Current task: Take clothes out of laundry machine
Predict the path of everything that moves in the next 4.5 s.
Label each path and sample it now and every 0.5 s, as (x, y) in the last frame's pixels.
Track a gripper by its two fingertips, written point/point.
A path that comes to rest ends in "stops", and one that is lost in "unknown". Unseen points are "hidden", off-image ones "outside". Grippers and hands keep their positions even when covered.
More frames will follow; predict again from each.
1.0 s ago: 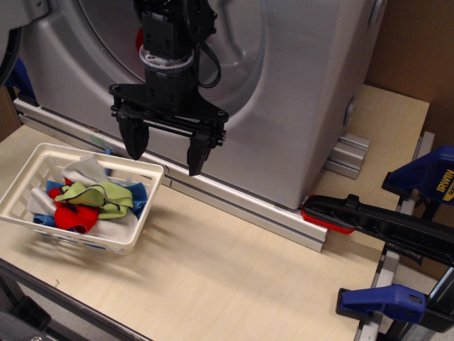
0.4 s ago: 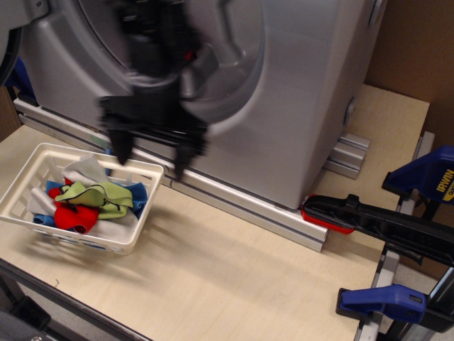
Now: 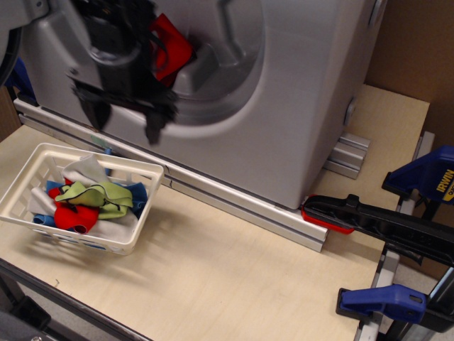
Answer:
red cloth: (165, 51) (165, 51) (165, 51) (168, 52) (170, 54) (154, 71) (113, 90) (98, 165) (72, 207) (69, 198)
black gripper: (99, 130)/(152, 144) (116, 58)/(167, 70) (117, 34)/(165, 45) (143, 50)/(183, 58) (165, 63)/(177, 67) (147, 81)/(160, 84) (104, 102)/(116, 104) (85, 178)/(99, 179) (59, 222)/(74, 220) (35, 214)/(77, 209)

